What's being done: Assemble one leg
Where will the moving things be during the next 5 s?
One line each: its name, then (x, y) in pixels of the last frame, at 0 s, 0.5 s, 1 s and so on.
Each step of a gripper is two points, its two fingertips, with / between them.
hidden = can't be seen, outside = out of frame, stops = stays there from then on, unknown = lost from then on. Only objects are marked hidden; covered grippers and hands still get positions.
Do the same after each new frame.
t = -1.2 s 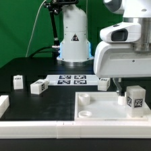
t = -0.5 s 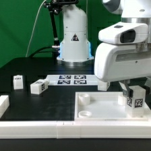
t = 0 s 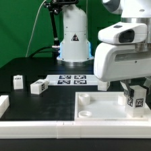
white table leg with markers: (136, 101) (135, 101) (134, 101) (135, 101) (135, 101) (135, 101) (135, 101) (134, 101) (132, 102) (125, 101) (120, 101)
white square tabletop: (110, 107) (110, 107) (110, 107) (110, 107) (110, 107) (110, 107) (110, 107) (109, 107) (107, 107) (101, 106) (98, 105)
gripper: (132, 96)/(143, 94) (129, 95)/(143, 95) (129, 94)/(141, 97) (128, 93)/(142, 98) (122, 93)/(150, 98) (121, 95)/(150, 96) (121, 97)/(148, 94) (127, 96)/(141, 95) (129, 95)/(142, 96) (121, 95)/(133, 98) (113, 93)/(128, 98)

